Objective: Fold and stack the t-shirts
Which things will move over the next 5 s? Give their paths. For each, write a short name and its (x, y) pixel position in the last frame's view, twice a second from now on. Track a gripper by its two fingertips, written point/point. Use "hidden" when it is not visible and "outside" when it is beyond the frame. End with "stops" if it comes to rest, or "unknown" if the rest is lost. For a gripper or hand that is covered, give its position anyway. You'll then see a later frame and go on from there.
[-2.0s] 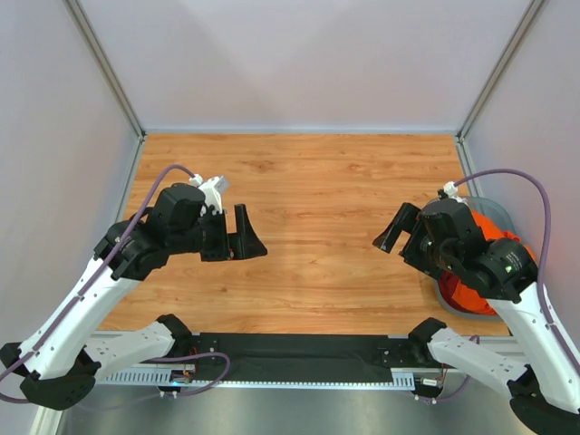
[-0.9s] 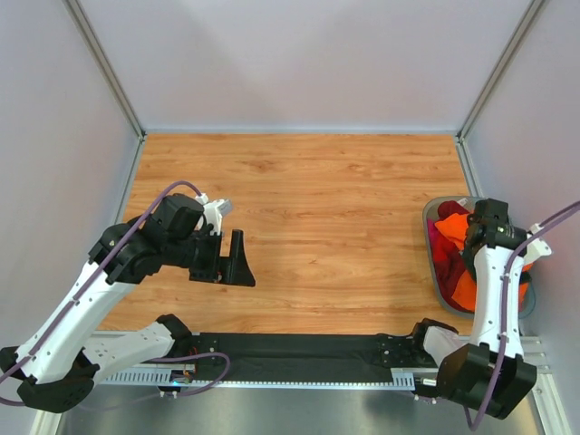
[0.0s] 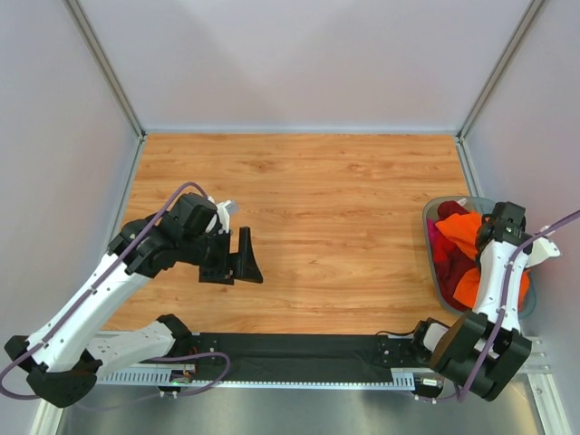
orange t-shirt: (483, 261) (462, 215) (379, 184) (283, 224) (283, 224) (283, 224) (282, 220) (283, 213) (290, 247) stops
robot's left gripper: (236, 281)/(262, 279) (243, 253)/(270, 249) (207, 224)/(233, 210) (190, 246)/(216, 231) (221, 259)/(241, 248) (203, 224)/(224, 213) (217, 212)/(217, 212) (197, 226)/(197, 226) (184, 249)/(204, 242) (201, 220)/(215, 215) (206, 209)/(216, 206)
robot's right gripper: (491, 281)/(491, 281) (512, 188)/(512, 188) (322, 165)/(322, 165) (304, 223)/(315, 226) (373, 195)/(385, 201) (376, 183)/(395, 190) (381, 177)/(381, 177) (403, 208)/(403, 208) (384, 238)/(398, 244) (365, 201)/(376, 205) (365, 201)/(376, 205)

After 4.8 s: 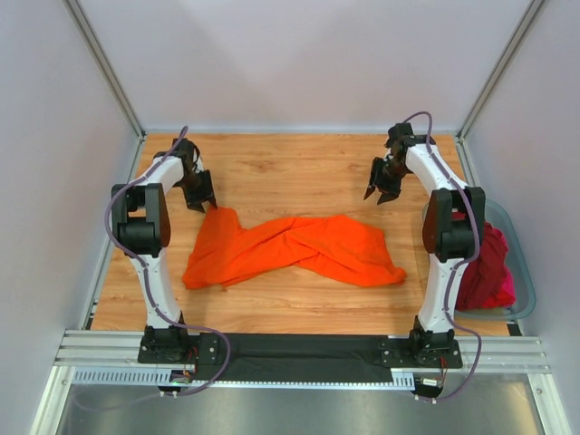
orange t-shirt: (290, 247) (290, 247) (290, 246) (304, 221) (309, 223) (309, 226) (309, 226) (309, 226) (288, 198) (270, 228) (258, 263)
robot's left gripper: (205, 211)/(216, 207) (210, 207)/(210, 207) (214, 201)/(214, 201) (199, 173)/(199, 173) (201, 225)/(201, 225) (203, 221)/(203, 221) (205, 220)/(205, 220) (206, 218)/(206, 218) (173, 154)/(173, 154) (129, 152)/(129, 152) (48, 165)/(48, 165)
robot's right gripper: (366, 199)/(377, 203) (361, 202)/(375, 207) (344, 216)/(345, 216) (368, 181)/(368, 181) (375, 224)/(388, 227) (370, 205)/(381, 211) (368, 212)/(376, 218) (372, 218)/(372, 218) (392, 168)/(392, 168) (457, 174)/(457, 174) (481, 175)/(481, 175)

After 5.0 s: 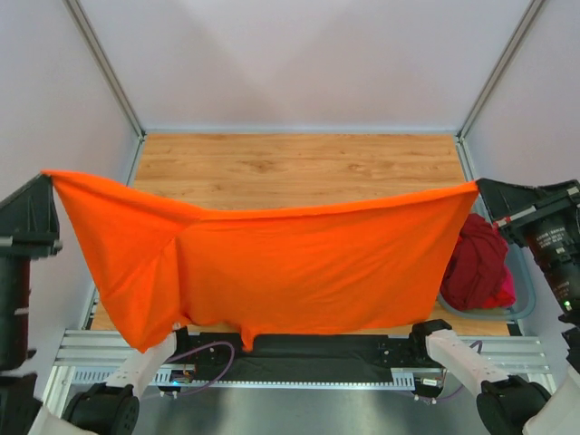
orange t-shirt: (258, 264) (275, 245) (288, 227) (290, 218) (292, 222) (294, 228) stops
robot's left gripper: (48, 164)/(48, 164) (185, 127)/(185, 127) (211, 126)/(211, 126) (211, 139)/(211, 139) (205, 152)/(205, 152) (207, 194)/(207, 194) (219, 219)/(219, 219) (206, 194)/(216, 189) (208, 176)/(218, 172) (206, 182)/(206, 182) (201, 181)/(207, 177)
robot's right gripper: (481, 175)/(481, 175) (400, 168)/(400, 168) (368, 151)/(368, 151) (378, 127)/(378, 127) (378, 145)/(378, 145) (380, 166)/(380, 166) (386, 171)/(386, 171) (385, 175)/(390, 178) (361, 176)/(366, 179) (369, 177)/(372, 180) (371, 178)/(374, 180)

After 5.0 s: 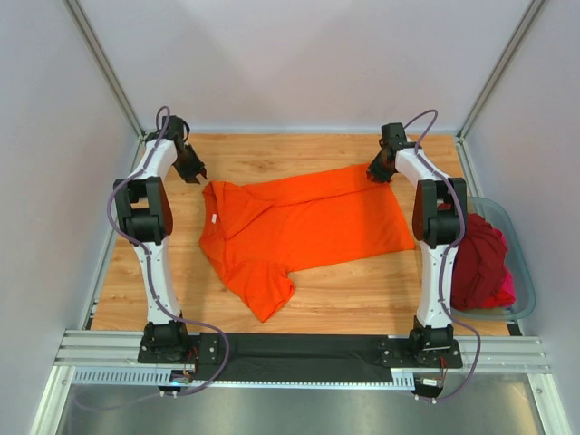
robot's left gripper: (200, 182)/(206, 178) (210, 179)/(216, 174) (213, 183)/(217, 179) (212, 183)/(217, 179) (212, 184)/(217, 180) (211, 183)/(211, 183) (207, 179)/(207, 179) (209, 166)/(213, 162) (256, 166)/(263, 165) (249, 178)/(256, 177) (253, 180)/(257, 179)

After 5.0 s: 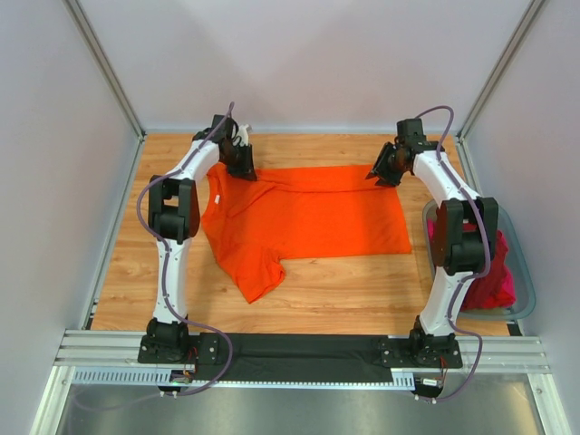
robot's left gripper: (254, 180)/(257, 179) (260, 188)/(260, 188) (257, 189)/(262, 189) (251, 178)/(257, 178) (255, 185)/(257, 185) (261, 189)/(261, 189) (274, 209)/(279, 209) (245, 189)/(256, 188) (225, 180)/(235, 177) (217, 177)/(226, 172) (206, 175)/(221, 167)
robot's right gripper: (368, 178)/(376, 183) (369, 183)/(377, 188) (371, 186)/(379, 191) (372, 185)/(380, 190) (373, 182)/(380, 187) (373, 183)/(381, 188) (375, 197)/(383, 201) (371, 203)/(379, 208) (380, 180)/(387, 185) (393, 183)/(399, 187) (402, 186)/(409, 192)

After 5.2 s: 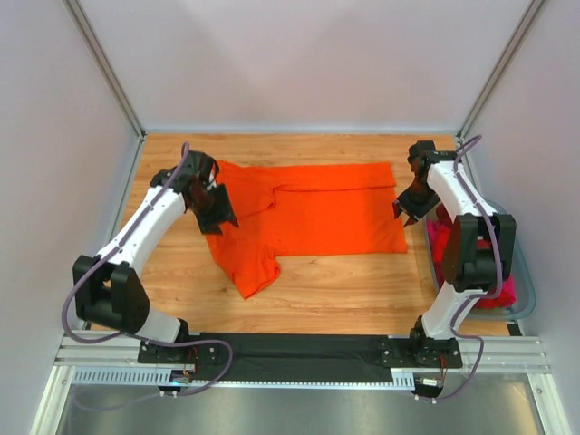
orange t-shirt: (295, 217) (295, 217) (295, 217) (295, 216) (295, 215) (296, 215) (296, 214) (298, 208) (299, 199) stops
robot's left gripper: (222, 232)/(237, 225) (234, 301)/(246, 290) (240, 301)/(250, 292) (243, 292)/(243, 292) (238, 290)/(238, 290) (238, 275)/(238, 275) (235, 273)/(235, 273) (228, 235)/(228, 235) (223, 192)/(223, 192) (220, 181)/(220, 181) (223, 177)/(223, 177)
robot's right gripper: (398, 219)/(405, 225) (394, 231)/(402, 237) (394, 230)/(401, 236) (393, 227)/(400, 234) (398, 244)/(405, 251) (399, 245)/(406, 252) (403, 251)/(403, 251) (401, 226)/(401, 226) (395, 201)/(395, 201) (396, 195)/(396, 195) (394, 196)/(394, 196)

